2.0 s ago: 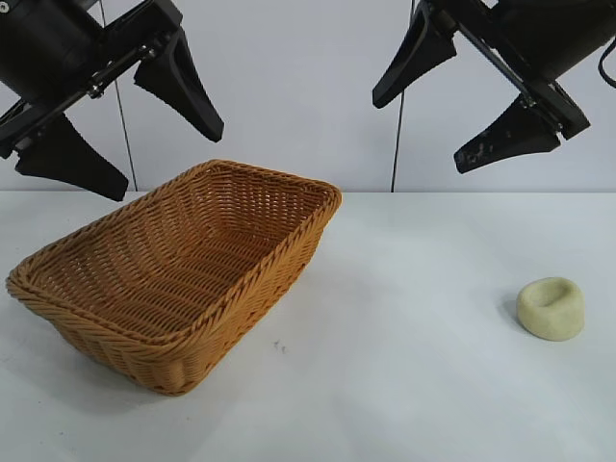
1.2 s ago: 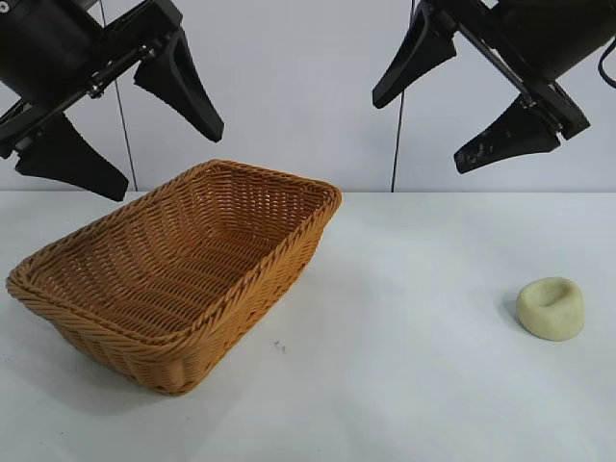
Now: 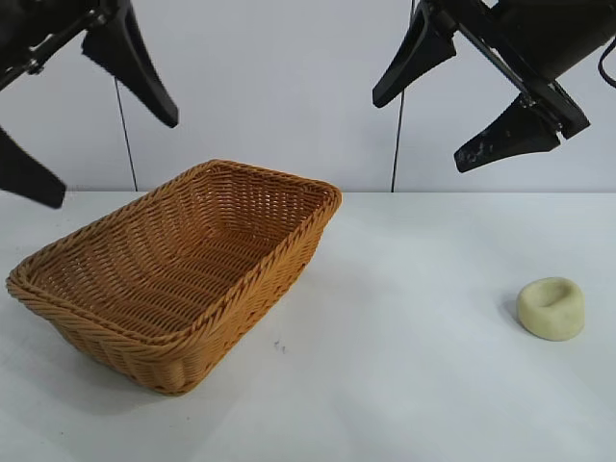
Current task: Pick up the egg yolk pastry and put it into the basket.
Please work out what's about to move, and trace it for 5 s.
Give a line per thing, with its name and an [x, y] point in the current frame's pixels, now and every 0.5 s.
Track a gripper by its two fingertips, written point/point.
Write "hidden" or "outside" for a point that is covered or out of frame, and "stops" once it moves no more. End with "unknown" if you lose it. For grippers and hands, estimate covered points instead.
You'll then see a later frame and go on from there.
brown wicker basket: [179, 273] [179, 273] [179, 273] [179, 273] [179, 273] [192, 275] [239, 221] [277, 250] [292, 290] stops
left gripper: [60, 203]/[174, 124] [1, 285]/[107, 201] [15, 368]/[122, 273] [42, 397]/[135, 308] [54, 388]/[130, 313] [96, 368]/[107, 338] [103, 277]/[122, 261] [128, 273]/[150, 267] [142, 306]/[166, 303] [115, 304]/[200, 294] [93, 268]/[194, 250]

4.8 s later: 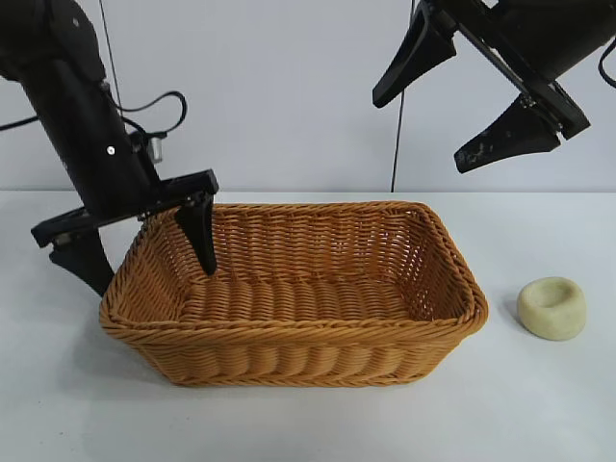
left gripper: [110, 296]/[211, 273] [56, 208]/[158, 200] [10, 140]/[93, 143] outside outside outside outside outside outside outside outside
right gripper: [376, 104]/[459, 167] [376, 104]/[459, 167] [376, 104]/[459, 167] [376, 104]/[459, 167] [376, 104]/[459, 167] [376, 104]/[459, 167] [376, 104]/[459, 167] [402, 124]/[491, 172] [500, 165]/[588, 182] [514, 255]/[609, 262] [523, 309]/[594, 309]

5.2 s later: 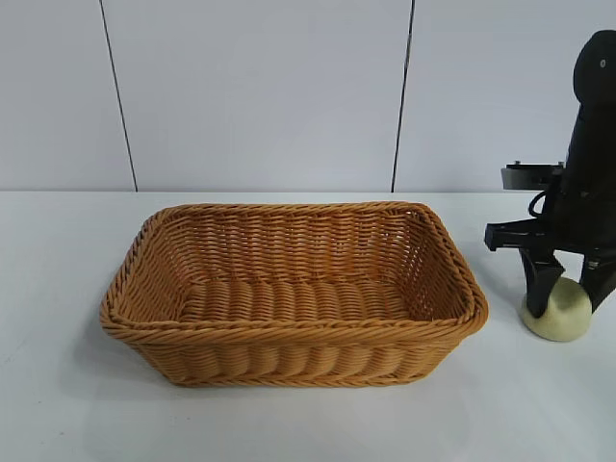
pale yellow egg yolk pastry: [556, 309] [561, 259] [526, 143] [374, 144] [293, 236] [294, 273] [295, 292] stops
right gripper: [535, 316]/[586, 311] [552, 265]/[578, 252] [516, 147]/[543, 134] [364, 149]/[389, 135] [284, 238]/[308, 222] [266, 236]/[332, 217] [275, 155]/[365, 136] [412, 122]/[502, 113] [533, 109]/[614, 107] [556, 142]/[614, 142] outside

